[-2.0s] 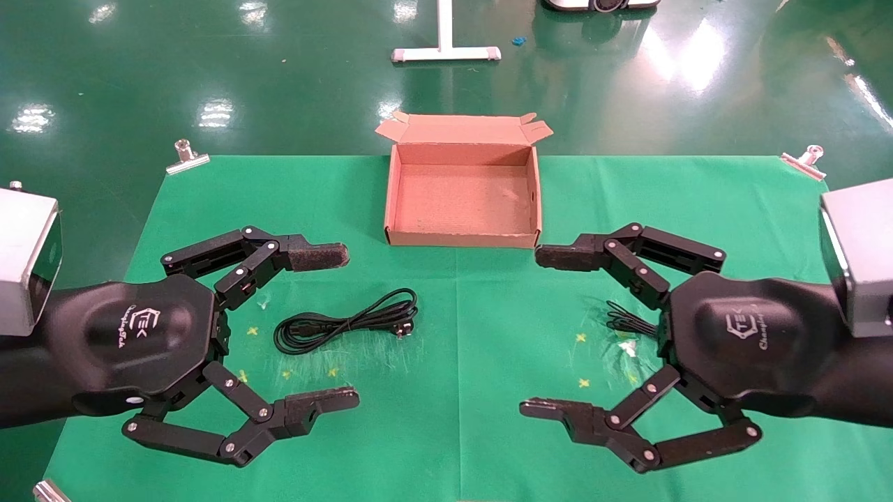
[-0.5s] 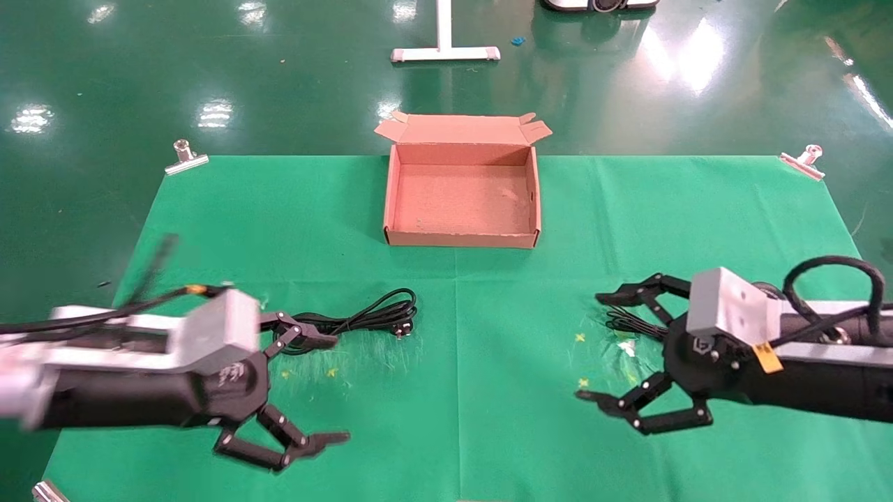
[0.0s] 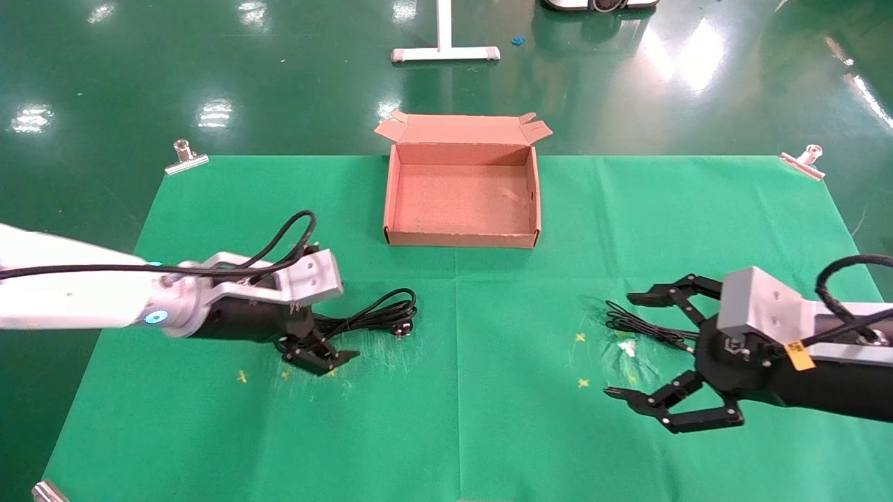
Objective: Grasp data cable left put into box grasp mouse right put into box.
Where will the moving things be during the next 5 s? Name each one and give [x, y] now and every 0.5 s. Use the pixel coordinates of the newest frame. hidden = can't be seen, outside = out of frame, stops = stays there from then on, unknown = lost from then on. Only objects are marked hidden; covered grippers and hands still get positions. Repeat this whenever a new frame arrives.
coiled black data cable: [346, 322] [346, 322] [346, 322] [346, 322] [346, 322] [346, 322] [346, 321] [346, 317] [345, 317] [349, 284] [412, 198]
black wired mouse: [746, 310] [746, 310] [746, 310] [746, 310] [746, 310] [746, 310] [746, 310] [746, 310] [746, 310] [730, 308] [723, 264]
robot's left gripper: [335, 315] [343, 310] [343, 310] [343, 310] [344, 310] [344, 310] [346, 311] [350, 311] [350, 311] [354, 281] [430, 194]
robot's right gripper: [649, 346] [664, 348] [673, 350] [653, 312] [660, 314] [664, 318] [661, 316] [656, 314] [655, 313] [662, 291] [718, 186]

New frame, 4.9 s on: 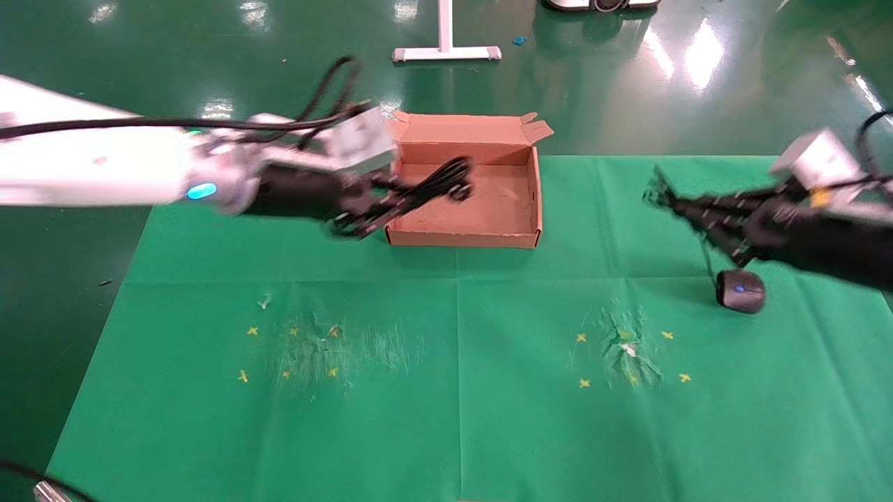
coiled black data cable: [403, 199] [449, 194] [472, 195] [471, 203] [471, 211] [470, 219] stops
black wired mouse: [730, 275] [695, 222] [748, 248] [644, 244] [540, 240] [437, 236] [442, 226] [448, 216] [452, 208] stops
robot's left gripper: [410, 197] [446, 188] [466, 193] [404, 146] [335, 112] stops
robot's right gripper: [700, 208] [798, 159] [795, 150] [715, 75] [498, 102] [432, 122] [436, 95] [460, 132] [479, 155] [477, 151] [504, 141]

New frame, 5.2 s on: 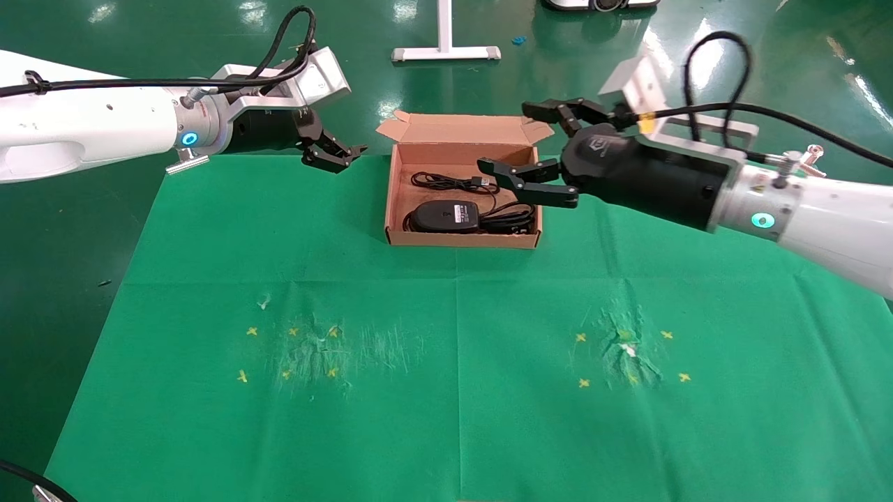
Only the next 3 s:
robot's left gripper: [332, 113] [345, 133] [370, 176] [370, 204] [343, 248] [296, 338] [304, 321]
robot's right gripper: [519, 142] [549, 162] [571, 226] [586, 324] stops

